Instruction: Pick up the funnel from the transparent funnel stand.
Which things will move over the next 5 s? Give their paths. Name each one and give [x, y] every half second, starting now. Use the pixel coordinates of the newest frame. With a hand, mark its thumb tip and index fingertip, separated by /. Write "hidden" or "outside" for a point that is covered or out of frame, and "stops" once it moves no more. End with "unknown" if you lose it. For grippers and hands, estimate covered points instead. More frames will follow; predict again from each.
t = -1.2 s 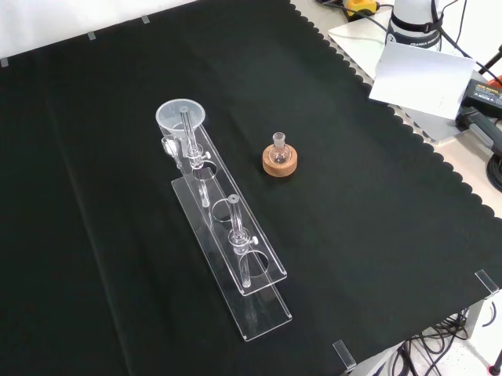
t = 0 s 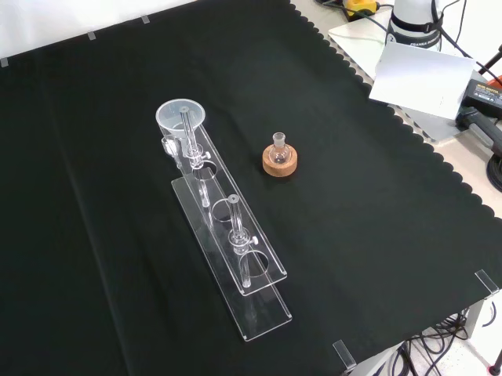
white five-fingered robot hand: outside outside outside [208, 53]/[137, 38] [205, 77]/[128, 65] [209, 112]/[131, 113] [210, 112]/[132, 115] [211, 112]/[132, 116] [218, 121]/[139, 125] [211, 114]/[132, 115] [203, 107]/[125, 105]

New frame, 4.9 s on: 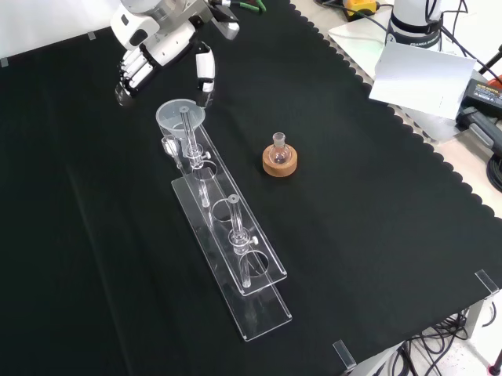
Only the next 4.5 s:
translucent plastic funnel: [181, 123] [181, 123] [181, 123] [181, 123] [181, 123] [181, 123] [182, 122] [186, 96] [189, 69] [191, 53]
white five-fingered robot hand: [202, 107]/[125, 105] [207, 107]/[130, 108] [216, 110]/[140, 115] [215, 116]/[139, 121] [214, 123]/[140, 127] [213, 128]/[146, 135] [206, 127]/[151, 130] [209, 105]/[153, 100] [211, 83]/[155, 70] [213, 70]/[156, 52]

